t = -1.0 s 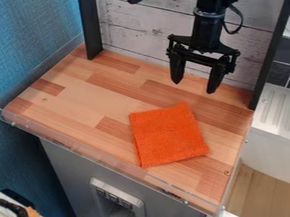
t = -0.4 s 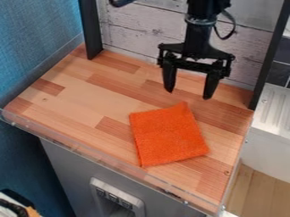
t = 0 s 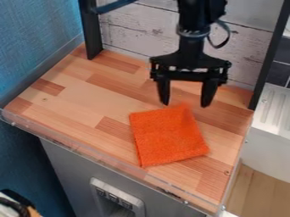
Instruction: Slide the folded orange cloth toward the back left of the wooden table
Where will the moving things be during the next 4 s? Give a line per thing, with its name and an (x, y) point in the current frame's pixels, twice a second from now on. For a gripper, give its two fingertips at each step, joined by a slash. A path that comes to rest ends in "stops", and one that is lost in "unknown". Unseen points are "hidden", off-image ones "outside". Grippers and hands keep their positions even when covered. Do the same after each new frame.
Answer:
orange cloth: (167, 135) (167, 135) (167, 135) (167, 135) (160, 127) (151, 113) (145, 107) (141, 103) (137, 99)
gripper: (166, 105)/(204, 107) (165, 118)/(189, 118) (168, 128)/(176, 128) (167, 138)/(172, 138) (158, 132)/(162, 132) (147, 118)/(151, 118) (134, 105)/(144, 107) (121, 93)/(138, 99) (108, 82)/(133, 90)

